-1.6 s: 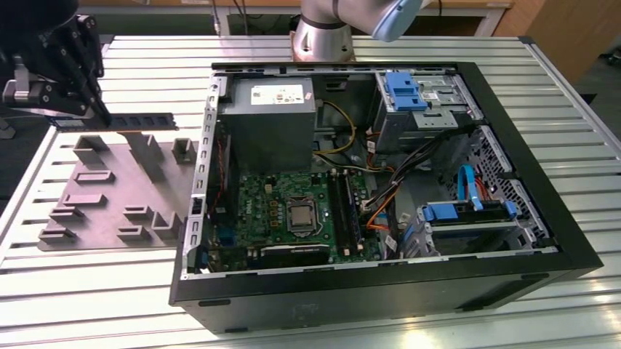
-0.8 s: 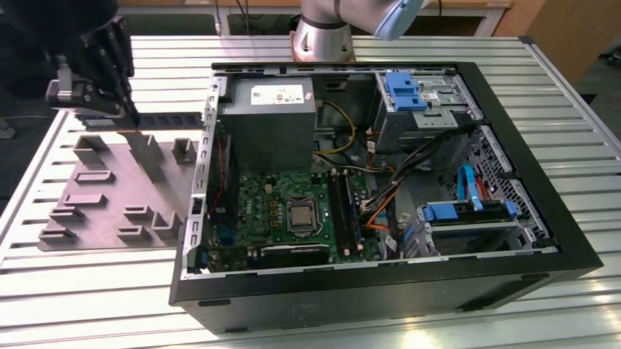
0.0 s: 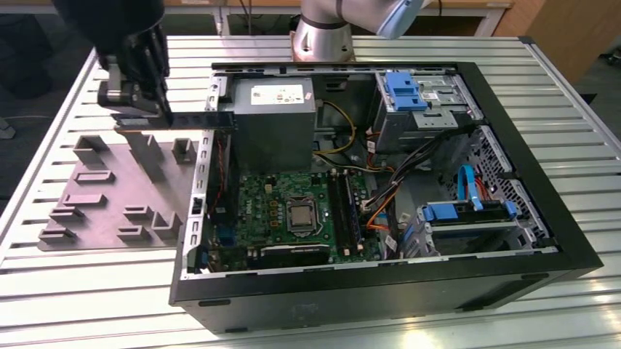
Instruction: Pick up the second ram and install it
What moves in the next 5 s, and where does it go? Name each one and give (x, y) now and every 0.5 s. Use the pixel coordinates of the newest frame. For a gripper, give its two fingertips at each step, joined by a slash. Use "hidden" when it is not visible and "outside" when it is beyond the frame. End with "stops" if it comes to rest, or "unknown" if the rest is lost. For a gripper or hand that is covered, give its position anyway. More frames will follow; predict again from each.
blue RAM stick: (176, 121) (196, 121) (216, 120) (236, 120) (256, 119) (276, 118) (294, 118) (312, 119) (332, 119) (345, 119) (350, 119)
gripper: (168, 140)/(168, 142) (188, 139)/(188, 141) (208, 138)/(207, 140) (227, 137)/(226, 140) (246, 136)/(245, 139) (265, 135)/(265, 138) (284, 135)/(284, 137) (302, 134)/(303, 137) (321, 134)/(321, 136) (337, 133)/(337, 136) (337, 133)/(338, 136)

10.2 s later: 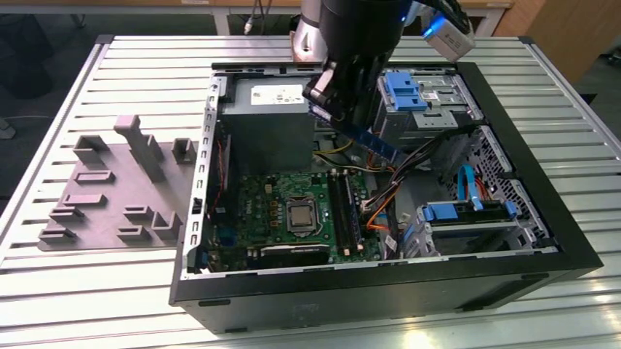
blue RAM stick: (352, 130) (352, 131) (352, 133) (351, 134) (351, 135) (351, 136) (350, 138) (349, 141) (349, 147) (348, 152) (348, 157)
gripper: (341, 138)/(339, 140) (341, 138)/(339, 140) (342, 138)/(340, 140) (343, 139)/(340, 140) (343, 139)/(340, 140) (344, 140)/(341, 141) (344, 142)/(341, 142) (344, 145)/(341, 145) (344, 149)/(341, 150) (343, 153)/(340, 154) (342, 157)/(339, 157)

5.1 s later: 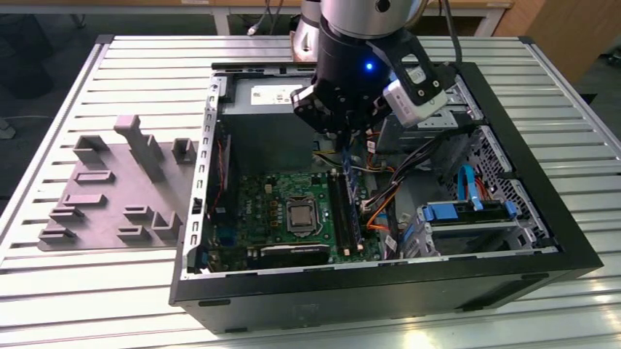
blue RAM stick: (347, 158) (347, 159) (347, 160) (347, 164) (346, 168) (345, 171) (345, 176) (344, 179) (343, 183) (343, 187) (344, 189)
gripper: (342, 157)/(339, 157) (342, 157)/(339, 157) (342, 157)/(339, 158) (341, 160)/(338, 160) (341, 163)/(338, 164) (342, 167)/(339, 167) (342, 171)/(339, 171) (341, 174)/(338, 174) (341, 178)/(338, 178) stops

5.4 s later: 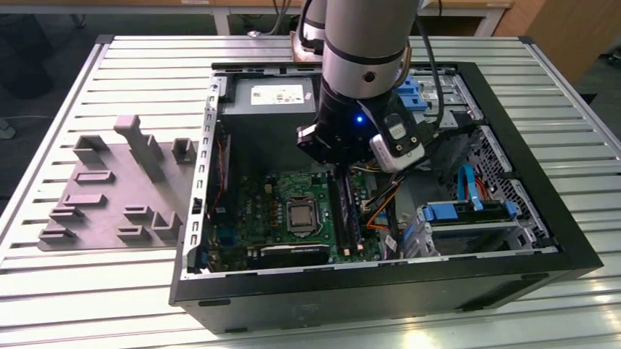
blue RAM stick: (344, 189) (344, 192) (345, 195) (346, 198) (346, 199) (346, 200) (347, 201) (347, 205) stops
gripper: (342, 182)/(339, 182) (342, 185)/(339, 185) (342, 188)/(339, 188) (343, 190)/(340, 190) (343, 190)/(340, 190) (342, 191)/(340, 191) (342, 193)/(340, 193) (343, 196)/(340, 196) stops

